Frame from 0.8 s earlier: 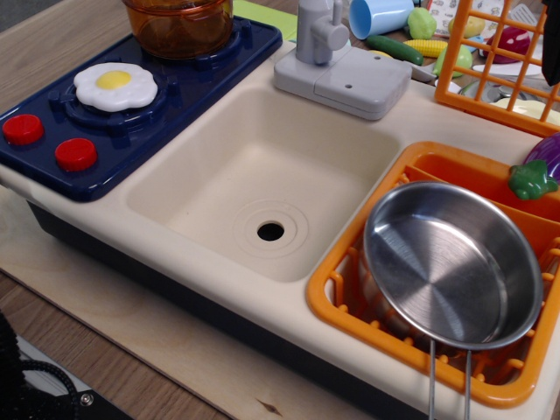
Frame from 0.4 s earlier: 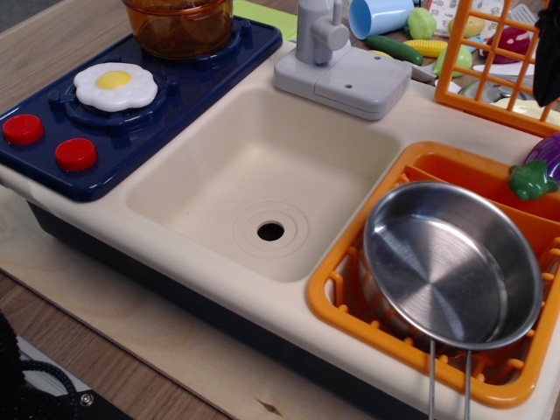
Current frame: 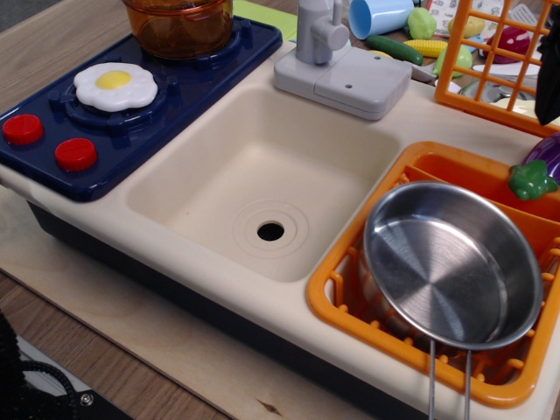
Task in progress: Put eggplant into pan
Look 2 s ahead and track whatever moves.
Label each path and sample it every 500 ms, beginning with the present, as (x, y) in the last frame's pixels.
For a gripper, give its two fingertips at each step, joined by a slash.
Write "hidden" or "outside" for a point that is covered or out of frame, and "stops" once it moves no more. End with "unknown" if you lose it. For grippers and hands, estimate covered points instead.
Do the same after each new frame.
purple toy eggplant: (549, 165) (549, 167) (549, 169) (539, 162) (507, 170)
black robot gripper: (543, 123)/(558, 178) (538, 135)/(558, 187) (534, 146)/(558, 195) (520, 142)/(558, 191) (481, 148)/(540, 202)

